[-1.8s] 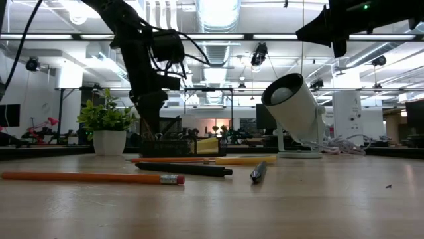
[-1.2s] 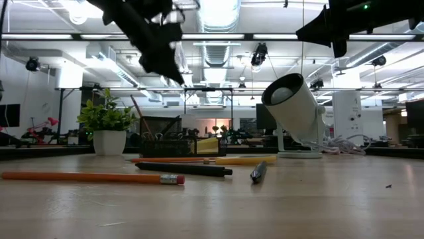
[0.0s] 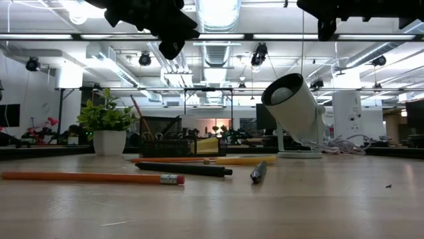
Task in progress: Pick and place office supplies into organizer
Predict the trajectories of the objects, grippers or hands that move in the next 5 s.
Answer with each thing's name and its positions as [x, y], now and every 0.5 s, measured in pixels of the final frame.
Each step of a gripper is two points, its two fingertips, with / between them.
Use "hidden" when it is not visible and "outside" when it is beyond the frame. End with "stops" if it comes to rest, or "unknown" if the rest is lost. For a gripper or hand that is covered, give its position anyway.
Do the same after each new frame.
robot's left gripper: [196, 32]/[195, 26] [203, 23]/[203, 14] outside outside [188, 14]/outside [167, 35]/[159, 1] [148, 87]/[137, 62] [111, 134]/[90, 125] [108, 158]/[86, 156] [113, 172]/[92, 178] [115, 175]/[96, 182]

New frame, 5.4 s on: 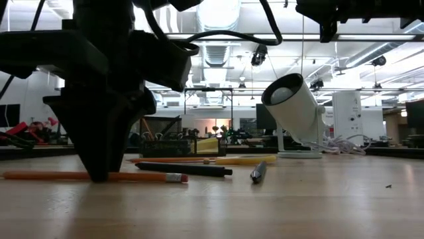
orange pencil with pink eraser: [95, 177] [94, 176] [91, 176] [88, 178] [87, 178] [87, 178] [87, 178] [88, 177] [88, 177] [85, 179] [85, 179]
robot's left gripper: [112, 181]/[103, 184] [103, 187]/[102, 187] [98, 169]/[98, 169] [98, 159]/[97, 159] [151, 134]/[138, 122] [117, 163]/[103, 161] [115, 184]/[101, 190] [112, 187]/[112, 187] [108, 177]/[108, 177] [110, 161]/[109, 161] [78, 151]/[64, 148]

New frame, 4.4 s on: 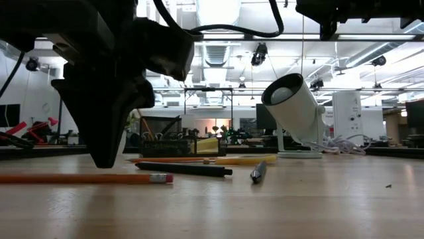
orange pencil with pink eraser: [85, 179] [85, 179] [84, 179] [84, 179] [87, 182] [90, 184] [90, 192] [88, 200] stops
robot's left gripper: [109, 162]/[109, 162] [92, 151]/[87, 150] [35, 173]/outside [35, 188]/[9, 194] [26, 198]/[24, 198] [52, 168]/[52, 168] [60, 156]/[60, 156] [114, 76]/[93, 40] [137, 101]/[128, 75] [152, 117]/[153, 103] [142, 134]/[136, 128]

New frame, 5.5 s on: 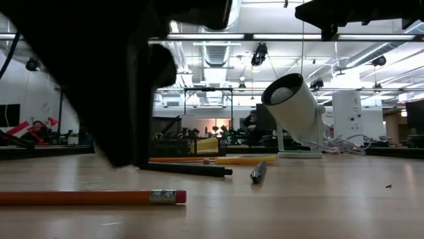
robot's left gripper: [144, 150]/[133, 148] [135, 113]/[125, 103] [159, 1]/[159, 1] outside outside outside outside outside outside outside outside
robot's right gripper: [294, 11]/[293, 14] [294, 11]/[293, 14] outside/[295, 4] outside outside outside outside outside [79, 40]/[106, 71] [78, 106]/[108, 122] [105, 147]/[128, 153]

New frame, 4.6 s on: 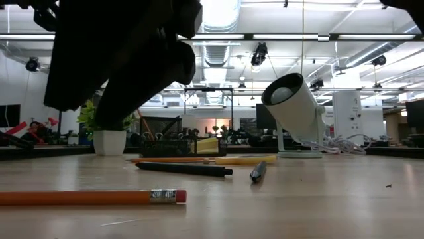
orange pencil with pink eraser: [89, 198] [89, 198] [89, 198] [89, 199] [88, 201] [88, 188] [93, 152] [97, 116] [117, 97] [138, 78] [158, 59]
robot's right gripper: [78, 104]/[108, 121] [109, 156]/[131, 160] [153, 207]/[163, 197] [166, 218]/[170, 209] [179, 223]/[179, 222] [168, 206]/[168, 205] [178, 171]/[178, 170] [191, 119]/[191, 119] [187, 58]/[187, 58] [188, 50]/[188, 50] [193, 65]/[194, 65]

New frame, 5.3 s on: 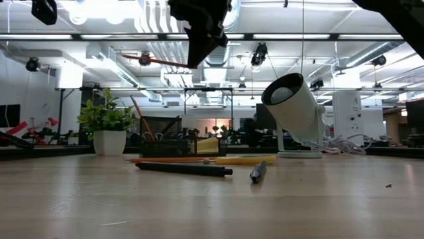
orange pencil with pink eraser: [159, 61] [178, 75] [175, 75] [153, 61] [120, 33] [108, 13] [118, 8] [125, 4] hidden hidden hidden
robot's left gripper: outside outside outside outside [67, 3]/outside outside [71, 5]/outside outside outside outside outside
robot's right gripper: [190, 67]/[190, 67] [212, 76]/[212, 76] [210, 73]/[210, 73] [195, 65]/[195, 65] [165, 40]/[165, 40] [153, 26]/[153, 26] [146, 16]/[145, 15] [143, 11]/[143, 11] outside outside outside

